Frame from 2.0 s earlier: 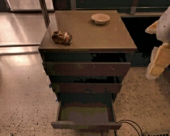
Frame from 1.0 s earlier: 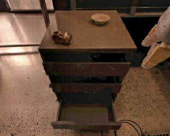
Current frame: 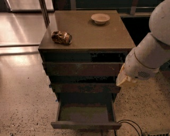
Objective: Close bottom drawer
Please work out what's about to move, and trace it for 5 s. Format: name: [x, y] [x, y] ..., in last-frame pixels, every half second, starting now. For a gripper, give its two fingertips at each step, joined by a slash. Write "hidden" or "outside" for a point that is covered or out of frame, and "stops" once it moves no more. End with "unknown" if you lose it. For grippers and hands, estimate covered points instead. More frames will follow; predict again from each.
robot gripper with yellow fingers: [117, 85]/[117, 81] [113, 93]/[113, 89] [106, 102]/[106, 98] [93, 115]/[94, 111] outside outside outside outside outside outside outside

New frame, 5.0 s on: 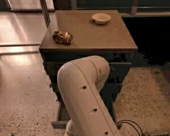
dark gray drawer: [86, 111] [86, 111] [86, 111] [86, 111] [86, 111] [86, 109] [86, 108] [86, 107] [86, 106] [86, 102] [86, 102]
robot gripper with yellow fingers: outside outside outside outside [59, 135]/[59, 134] [59, 133]/[59, 131] [59, 131]/[60, 129] [59, 130]/[60, 127] [59, 126]/[60, 123] [61, 121]/[61, 118] [60, 120]/[61, 118]

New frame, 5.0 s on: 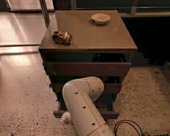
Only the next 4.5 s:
dark gray drawer: [86, 102] [86, 98] [86, 98] [86, 98] [86, 95] [87, 93] [87, 93] [87, 93] [87, 92] [87, 91]
robot gripper with yellow fingers: [60, 120]/[61, 118] [61, 117]/[62, 114] [60, 117]/[61, 114] [62, 115]/[63, 113] [63, 111]/[64, 109] [64, 108]/[65, 106] [67, 108]/[68, 106] [69, 108]/[70, 105] [71, 106]/[71, 104] [72, 105]/[73, 103]

